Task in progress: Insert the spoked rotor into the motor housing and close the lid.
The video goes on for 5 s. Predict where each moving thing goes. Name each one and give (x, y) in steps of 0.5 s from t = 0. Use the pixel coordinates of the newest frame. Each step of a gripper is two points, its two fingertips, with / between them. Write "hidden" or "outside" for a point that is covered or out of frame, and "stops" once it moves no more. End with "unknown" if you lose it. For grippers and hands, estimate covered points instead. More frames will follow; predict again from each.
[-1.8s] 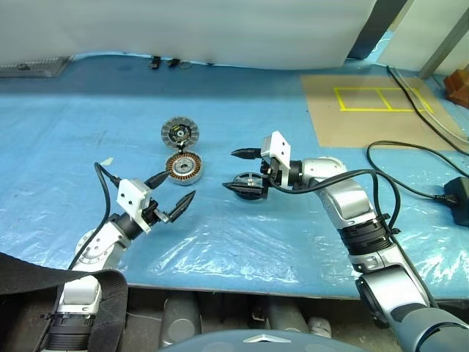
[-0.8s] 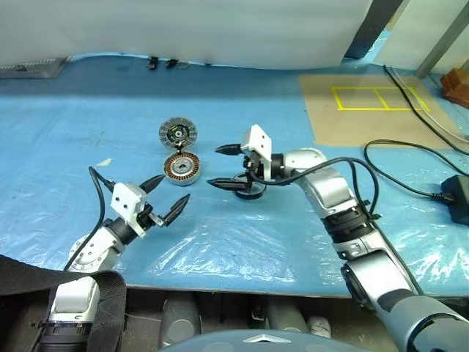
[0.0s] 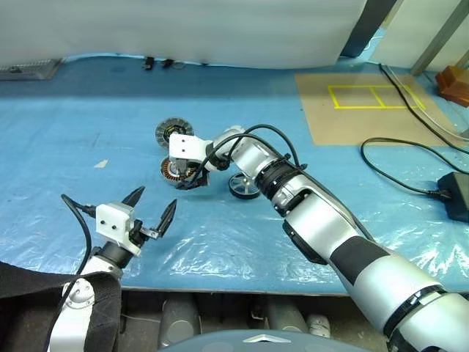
motor housing with copper coils: (179, 170) (178, 173) (178, 176) (177, 186) (177, 203) stops
round silver motor lid: (174, 134) (171, 138) (167, 141) (163, 151) (160, 169) stops
small metal washer: hidden hidden hidden (129, 226) (129, 226) (129, 226) (129, 226) (129, 226) (129, 226) (127, 225) (144, 213)
left gripper: (145, 186)/(177, 199) (140, 188)/(172, 201) (135, 190)/(168, 203) (128, 198)/(162, 211) (125, 207)/(159, 220) (116, 207)/(151, 217) (106, 217)/(141, 221) (104, 226)/(138, 227) (107, 225)/(139, 227) (115, 223)/(134, 225) (140, 211)/(148, 215)
right gripper: (178, 158)/(176, 187) (178, 162)/(176, 189) (177, 165)/(176, 191) (176, 174)/(176, 200) (176, 186)/(177, 214) (182, 169)/(179, 200) (194, 163)/(188, 195) (202, 166)/(196, 198) (204, 163)/(196, 196) (206, 162)/(198, 194) (218, 171)/(210, 202)

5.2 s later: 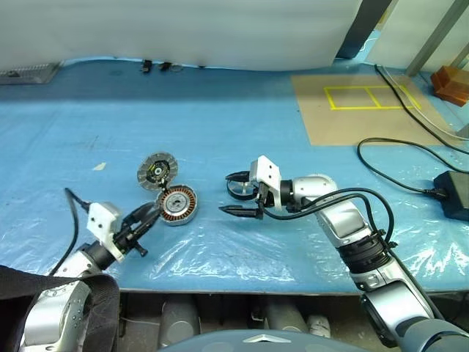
small metal washer: (157, 205) (177, 197) (177, 201) stops
left gripper: (154, 202)/(160, 209) (174, 194)/(181, 200) (172, 198)/(180, 204) (173, 197)/(180, 203) (173, 197)/(180, 203) (170, 194)/(185, 204) (175, 197)/(177, 199) (177, 196)/(179, 199) (184, 199)/(186, 202) (178, 196)/(180, 199) (180, 198)/(182, 200)
right gripper: (225, 177)/(218, 208) (223, 177)/(216, 208) (223, 177)/(216, 207) (223, 177)/(215, 207) (223, 177)/(215, 207) (223, 176)/(215, 205) (221, 175)/(214, 205) (221, 175)/(214, 205) (221, 175)/(214, 205) (224, 169)/(216, 197) (238, 164)/(230, 186)

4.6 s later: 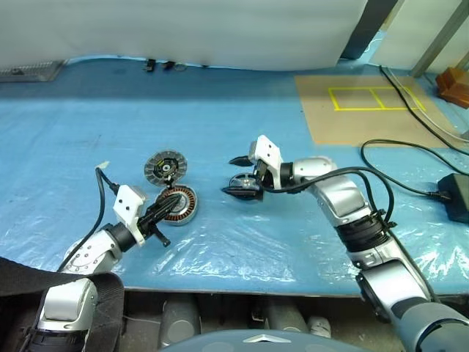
right gripper: (229, 163)/(221, 190) (240, 165)/(232, 185) (252, 166)/(243, 180) (253, 173)/(244, 188) (254, 168)/(245, 183) (248, 170)/(241, 185) (244, 174)/(238, 189) (245, 175)/(239, 190) (246, 174)/(240, 187) (248, 173)/(242, 186) (251, 177)/(245, 189)

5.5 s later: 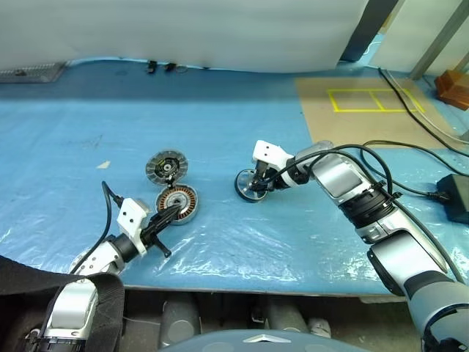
round silver motor lid: (167, 168) (164, 169) (165, 168) (163, 169) (160, 172) (156, 175) (152, 176) (152, 176) (153, 176) (155, 175) (158, 175)
spoked rotor: (251, 186) (235, 181) (189, 186) (174, 194) (174, 200) (175, 206) (175, 205) stops
left gripper: (179, 205)/(181, 208) (163, 209)/(165, 212) (157, 213)/(160, 215) (154, 220)/(156, 222) (153, 221)/(155, 223) (152, 222)/(154, 224) (155, 215)/(157, 217) (157, 216)/(159, 219) (155, 213)/(157, 215) (147, 204)/(149, 206) (138, 175)/(141, 177)
right gripper: (254, 177)/(249, 188) (238, 172)/(233, 183) (192, 176)/(187, 189) (178, 185)/(173, 197) (182, 191)/(178, 205) (187, 197)/(183, 213) (180, 183)/(176, 197) (174, 199)/(174, 203) (162, 194)/(162, 197) (176, 193)/(176, 196) (192, 180)/(192, 183)

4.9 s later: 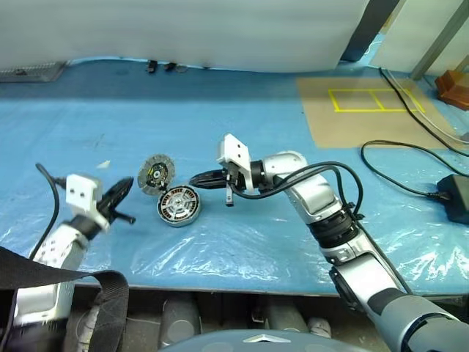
motor housing with copper coils: (179, 206) (177, 207) (177, 207) (178, 207) (178, 207) (174, 210) (174, 211) (174, 211) (169, 212) (174, 207) (182, 202)
round silver motor lid: (156, 175) (165, 178) (179, 197) (180, 201) (179, 201) (174, 207) (175, 207) (175, 207) (169, 208) (176, 203) (184, 196)
left gripper: (131, 177)/(134, 179) (164, 166)/(166, 169) (178, 180)/(179, 184) (172, 189)/(173, 192) (156, 208)/(158, 211) (148, 205)/(150, 208) (143, 209)/(145, 211) (145, 203)/(147, 205) (147, 198)/(149, 200) stops
right gripper: (189, 180)/(189, 183) (206, 179)/(206, 182) (215, 175)/(215, 178) (198, 164)/(196, 172) (177, 167)/(167, 197) (177, 183)/(169, 204) (169, 184)/(163, 211) (171, 190)/(166, 216) (166, 191)/(159, 216) (171, 186)/(167, 211) (178, 181)/(176, 204)

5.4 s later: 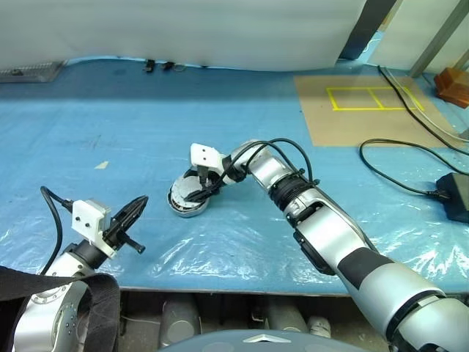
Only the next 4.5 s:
motor housing with copper coils: (188, 197) (186, 198) (185, 198) (182, 192) stops
round silver motor lid: (191, 191) (188, 192) (187, 193) (182, 191) (182, 191) (185, 184) (182, 186) stops
left gripper: (146, 195)/(148, 198) (149, 199)/(151, 201) (151, 202)/(153, 204) (156, 198)/(158, 201) (159, 199)/(161, 201) (158, 203)/(160, 205) (159, 200)/(161, 202) (160, 196)/(162, 199) (162, 193)/(164, 195) (163, 189)/(165, 192)
right gripper: (184, 176)/(184, 199) (182, 175)/(179, 198) (182, 175)/(177, 197) (177, 176)/(170, 197) (177, 176)/(170, 199) (182, 169)/(174, 191) (179, 170)/(171, 192) (177, 172)/(168, 194) stops

